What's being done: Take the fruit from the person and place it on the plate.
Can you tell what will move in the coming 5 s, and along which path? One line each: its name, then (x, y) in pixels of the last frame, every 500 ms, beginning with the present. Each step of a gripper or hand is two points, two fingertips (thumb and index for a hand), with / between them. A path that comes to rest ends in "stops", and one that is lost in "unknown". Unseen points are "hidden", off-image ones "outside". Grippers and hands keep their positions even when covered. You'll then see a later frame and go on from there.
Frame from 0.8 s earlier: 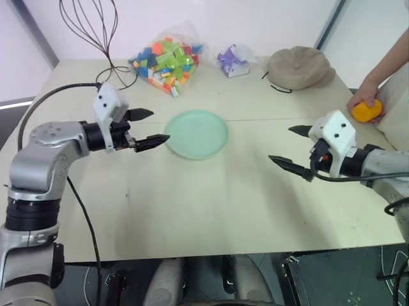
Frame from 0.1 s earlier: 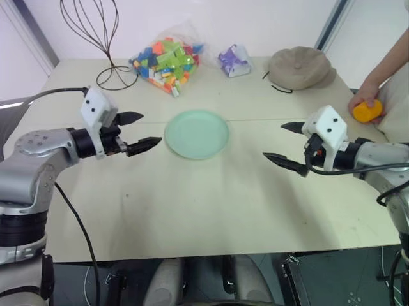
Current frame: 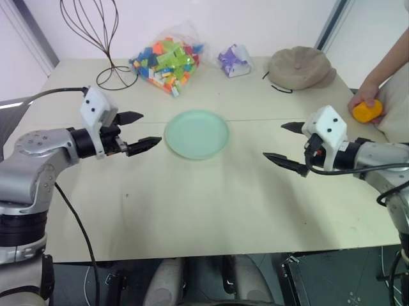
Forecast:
orange-yellow toy fruit: (367, 111) (366, 110) (295, 99) (224, 89) (222, 86) (220, 85) (218, 84) (206, 98) (199, 121) (199, 131) (199, 131)
left gripper: (144, 115)/(162, 138) (144, 116)/(162, 138) (145, 114)/(164, 137) (147, 113)/(166, 136) (149, 115)/(168, 139) (148, 115)/(168, 139) (148, 115)/(167, 139) (143, 117)/(162, 140) (137, 118)/(156, 141) stops
right gripper: (281, 126)/(263, 153) (281, 126)/(263, 153) (264, 105)/(243, 127) (247, 85)/(222, 102) (237, 83)/(212, 95) (231, 83)/(207, 92) (226, 81)/(205, 90) (213, 93)/(196, 102) (204, 116)/(191, 125) (214, 113)/(199, 126) (238, 95)/(217, 118)
person's hand: (372, 106)/(351, 113) (368, 105)/(350, 113) (298, 93)/(279, 103) (228, 80)/(208, 93) (226, 78)/(205, 90) (224, 77)/(202, 89) (222, 76)/(200, 88) (241, 77)/(225, 76) (323, 52)/(315, 42) outside outside

